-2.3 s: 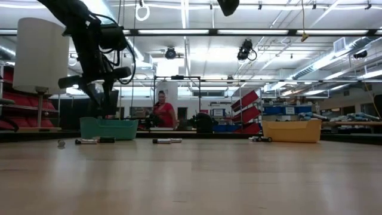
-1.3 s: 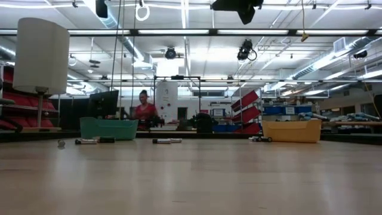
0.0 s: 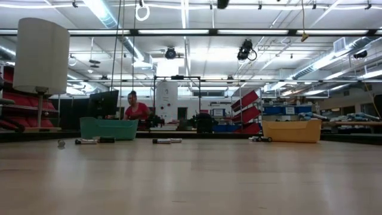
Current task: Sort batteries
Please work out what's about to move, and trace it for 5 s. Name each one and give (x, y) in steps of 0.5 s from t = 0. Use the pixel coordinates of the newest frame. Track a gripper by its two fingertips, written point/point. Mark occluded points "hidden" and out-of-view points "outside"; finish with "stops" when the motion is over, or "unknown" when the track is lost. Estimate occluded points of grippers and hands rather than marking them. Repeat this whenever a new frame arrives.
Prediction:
robot's left gripper: outside outside outside outside outside outside (129, 21)/(135, 11) (61, 56)/(71, 50) outside outside outside
robot's right gripper: outside outside outside outside outside outside (211, 19)/(211, 20) (213, 28)/(213, 29) (208, 18)/(208, 18) outside outside

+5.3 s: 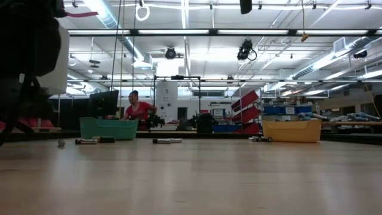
dark battery: hidden hidden hidden hidden (107, 89) (113, 106) (113, 124) hidden hidden hidden hidden
robot's left gripper: outside outside outside (53, 103)/(51, 104) (113, 87)/(116, 87) (111, 105)/(116, 105) (109, 105)/(116, 105) (93, 106)/(97, 103) (64, 121)/(55, 120) (64, 133)/(51, 134) (70, 135)/(56, 136)
robot's right gripper: outside outside outside outside (204, 6)/(204, 7) (214, 35)/(214, 36) (208, 19)/(208, 20) (204, 13)/(204, 14) (204, 16)/(204, 17) (204, 9)/(204, 10) (204, 6)/(204, 7)

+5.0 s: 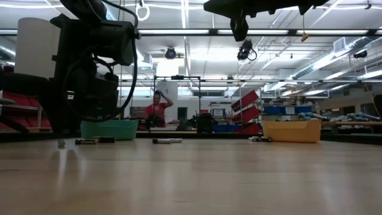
black and silver battery: (61, 144) (64, 143) (74, 144) stops
robot's left gripper: (70, 135)/(56, 136) (66, 147)/(51, 148) (67, 146)/(64, 146) (92, 118)/(92, 118) (102, 103)/(99, 102) (92, 108)/(92, 107) (90, 125)/(89, 125) (89, 130)/(84, 130) (80, 140)/(74, 141) (76, 144)/(68, 146) (74, 144)/(67, 145)
robot's right gripper: (204, 6)/(204, 7) (205, 2)/(205, 3) (205, 2)/(205, 3) (205, 8)/(205, 10) (206, 9)/(206, 10) outside outside outside outside stops

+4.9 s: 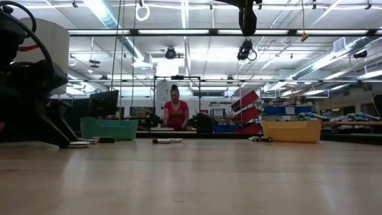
black and silver battery: (76, 145) (78, 145) (81, 145) (75, 149) (69, 154) (64, 158) (69, 158) (104, 136) hidden hidden hidden
robot's left gripper: (75, 143)/(65, 145) (67, 146)/(67, 146) (80, 132)/(80, 132) (119, 67)/(119, 67) outside outside outside outside outside (141, 9)/(142, 8) (154, 23)/(155, 22)
robot's right gripper: outside outside outside (169, 16)/(169, 25) (68, 64)/(81, 82) (19, 165)/(45, 164) (57, 195)/(60, 193) (97, 148)/(98, 147) (164, 92)/(164, 92) (257, 107)/(258, 107) (283, 110)/(285, 109)

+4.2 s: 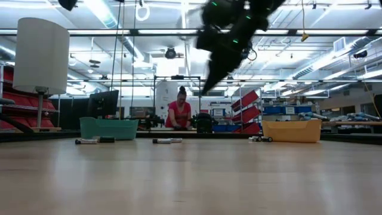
small silver battery: (253, 139) (253, 139) (253, 139) (253, 139) (253, 139) (253, 139) (253, 139) (253, 139) (253, 139) (247, 139) (237, 139)
black and silver battery: (257, 139) (257, 139) (257, 139) (257, 139) (257, 139) (257, 139) (257, 139) (257, 139) (257, 139) (252, 139) (244, 139)
black and silver battery: (266, 139) (266, 139) (266, 139) (266, 139) (266, 139) (266, 139) (266, 139) (266, 139) (265, 139) (260, 139) (253, 139)
robot's left gripper: (126, 0)/outside (148, 17)/(148, 16) (159, 24)/(159, 23) (160, 24)/(160, 23) (163, 20)/(163, 19) stops
robot's right gripper: (203, 93)/(203, 93) (275, 107)/(276, 107) (282, 111)/(285, 109) (256, 90)/(258, 94) (246, 77)/(247, 80) (264, 86)/(260, 89) (274, 124)/(264, 121) (274, 133)/(263, 130) (276, 139)/(265, 137) (260, 139)/(252, 137) (240, 118)/(235, 116)

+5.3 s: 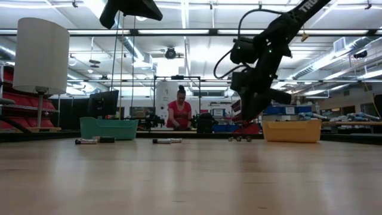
small silver battery: (231, 139) (229, 139) (230, 139) (232, 139) (233, 139) (221, 139) (206, 138) (198, 137) (193, 137) stops
robot's left gripper: (162, 17)/(162, 17) (162, 17)/(162, 17) (162, 18)/(162, 17) (162, 18)/(163, 17) (162, 18)/(163, 17) (162, 18)/(163, 17) (163, 17)/(164, 16) (167, 11)/(167, 10) (170, 6)/(170, 5) stops
robot's right gripper: (247, 122)/(242, 120) (241, 125)/(236, 123) (239, 131)/(234, 129) (239, 143)/(234, 141) (235, 144)/(234, 144) (219, 129)/(218, 129) (192, 111)/(192, 110) (195, 136)/(195, 136) (194, 116)/(194, 116) (241, 122)/(242, 125) (259, 130)/(253, 131)

